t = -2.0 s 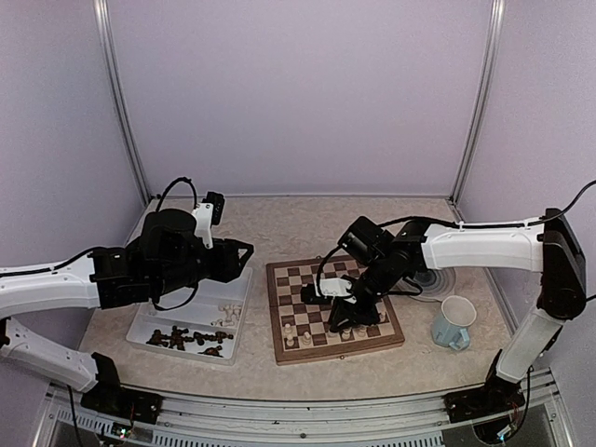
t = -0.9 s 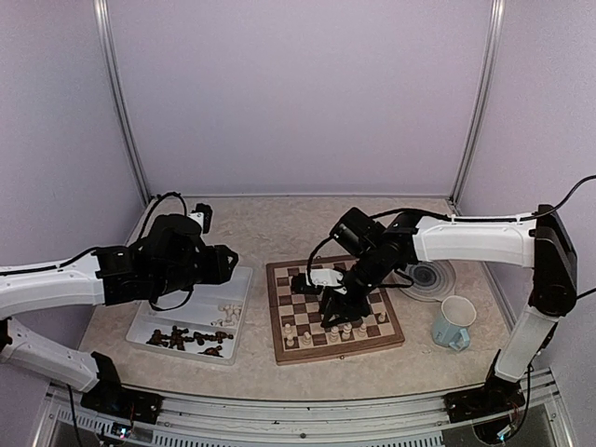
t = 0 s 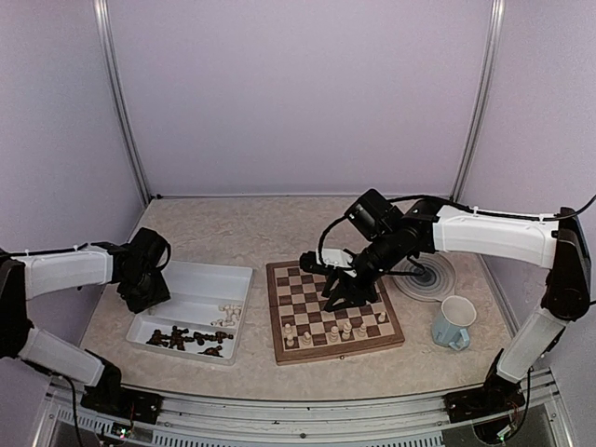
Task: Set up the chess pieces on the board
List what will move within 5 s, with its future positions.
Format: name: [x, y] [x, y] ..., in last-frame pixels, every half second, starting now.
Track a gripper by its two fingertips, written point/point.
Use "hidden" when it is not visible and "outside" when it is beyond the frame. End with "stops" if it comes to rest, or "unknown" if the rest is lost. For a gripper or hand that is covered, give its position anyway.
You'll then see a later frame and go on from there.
white chess bishop: [153, 309] [159, 311] [161, 312] [161, 312] hidden [198, 304] [234, 289] [270, 274] [282, 271] [286, 270] [290, 270]
robot's left gripper: [146, 304]/[163, 297] [152, 308]/[163, 304] [156, 307]/[168, 302] [164, 310]/[173, 306] [173, 310]/[178, 307] [200, 287]/[206, 287] [254, 274]/[259, 278] [273, 276]/[278, 280] [277, 279]/[282, 283] [285, 275]/[291, 280] [288, 276]/[293, 281]
robot's right gripper: [327, 309]/[325, 296] [328, 311]/[326, 298] [328, 311]/[327, 298] [328, 311]/[326, 298] [328, 311]/[326, 299] [330, 253]/[331, 244] [303, 252]/[300, 249] [289, 264]/[283, 265] [289, 260]/[285, 260] [292, 257]/[288, 257] [292, 261]/[289, 261]

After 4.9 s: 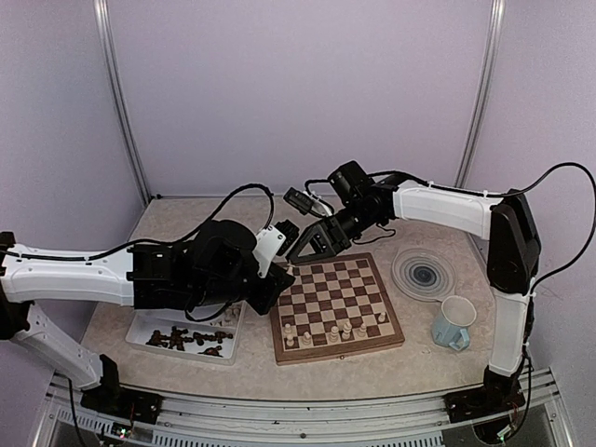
white chess bishop: [290, 270] [291, 271] [293, 264] [309, 247] [321, 258] [319, 303] [318, 335] stops
robot's left gripper: [287, 276]/[292, 280] [288, 276]/[293, 281] [289, 270]/[295, 275] [284, 283]/[289, 288] [256, 262]/[262, 264] [247, 251]/[253, 252] [245, 253]/[252, 253] stops
robot's right gripper: [292, 261]/[289, 261] [291, 262]/[291, 262] [296, 251]/[295, 251] [326, 223]/[326, 222] [338, 247]/[338, 246] [324, 301]/[324, 298] [317, 332]/[316, 329] [315, 332]/[314, 330] [317, 334]/[316, 331] [317, 336]/[315, 329] [313, 333]/[311, 322]

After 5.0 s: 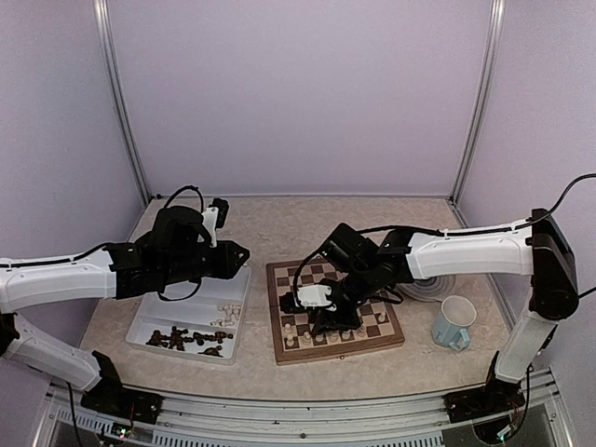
white chess pawn: hidden [297, 287] [297, 287] [297, 287] [297, 287] [297, 287] hidden [364, 316] stops
robot's left gripper: [241, 253]/[248, 253] [247, 231]/[251, 226] [232, 239]/[242, 234] [227, 245]/[240, 239] [225, 245]/[238, 239] [224, 245]/[237, 238] [224, 244]/[237, 238] [225, 245]/[238, 239] [226, 246]/[239, 240] [226, 247]/[239, 241] [214, 272]/[228, 267]
robot's right gripper: [313, 333]/[311, 322] [288, 262]/[290, 247] [309, 255]/[312, 243] [299, 288]/[301, 275] [292, 288]/[293, 280] [298, 290]/[299, 287] [341, 298]/[341, 295] [361, 311]/[362, 309] [365, 315]/[366, 312] [365, 316]/[366, 310] [362, 306]/[363, 298]

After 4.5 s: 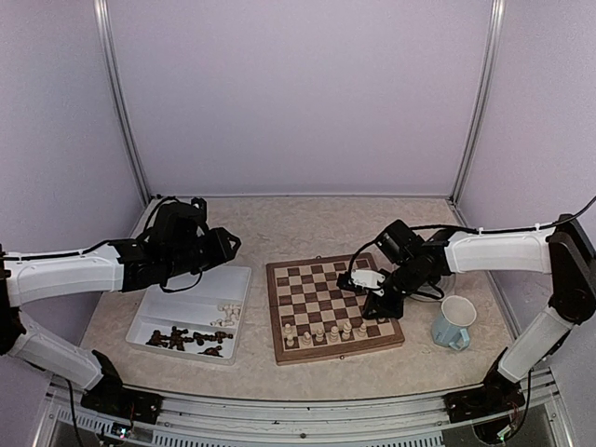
robot's left gripper: [226, 248]/[239, 241] [214, 273]/[228, 267] [216, 277]/[230, 271] [218, 280]/[232, 275] [220, 280]/[234, 275] [220, 280]/[234, 275] [220, 280]/[234, 275] [220, 282]/[234, 277] [221, 283]/[236, 279] stops
robot's right gripper: [365, 316]/[366, 309] [362, 306]/[363, 299] [362, 306]/[363, 303] [363, 309]/[363, 305] [360, 310]/[361, 306] [363, 311]/[363, 308] [365, 312]/[365, 309] [365, 309]/[366, 305] [357, 299]/[359, 293] [356, 315]/[357, 308] [358, 317]/[359, 310]

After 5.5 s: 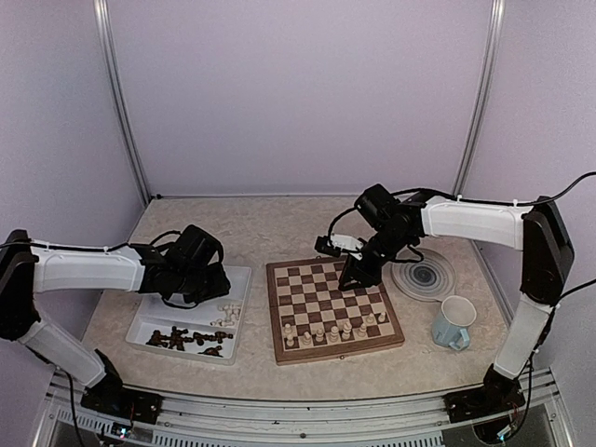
white chess piece: [229, 316] [229, 316] [229, 315] [228, 314] [228, 305] [242, 260] [253, 227] [257, 218] [259, 215] [262, 213] [264, 212]
robot's left gripper: [215, 289]/[229, 285] [223, 308]/[234, 306] [221, 318]/[231, 316] [226, 316]/[231, 316] [227, 290]/[232, 292] [221, 245]/[224, 242] [251, 220]/[252, 216] [255, 213]/[255, 209] [257, 211]/[258, 207] [260, 210]/[262, 206] [262, 209]/[265, 206]
robot's right gripper: [341, 289]/[343, 281] [343, 288]/[344, 281] [344, 290]/[345, 283] [344, 290]/[345, 283] [319, 263]/[320, 256] [294, 255]/[296, 243] [255, 233]/[260, 217] [253, 230]/[257, 219] [254, 229]/[259, 217] [255, 228]/[261, 216] [260, 223]/[264, 214]

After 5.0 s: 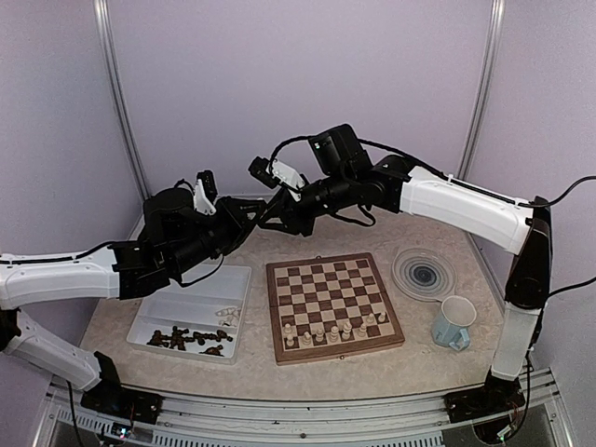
white chess piece: [264, 212] [268, 233] [274, 282] [269, 320] [249, 330] [249, 332] hidden hidden hidden [244, 286] [249, 280]
robot's left gripper: [262, 209]/[265, 206] [264, 208]/[268, 204] [252, 215]/[258, 208] [246, 256]/[255, 250] [218, 281]/[231, 275] [198, 264]/[210, 255] [195, 263]/[207, 254] [194, 267]/[205, 258] [189, 271]/[199, 262] [224, 280]/[230, 271] [242, 279]/[248, 272]
robot's right gripper: [260, 223]/[264, 214] [267, 220]/[268, 217] [276, 228]/[277, 226] [292, 255]/[294, 244] [278, 317]/[276, 303] [256, 334]/[253, 320] [249, 340]/[245, 326] [251, 341]/[249, 334] [250, 330]/[249, 327] [254, 282]/[253, 278] [257, 277]/[256, 273]

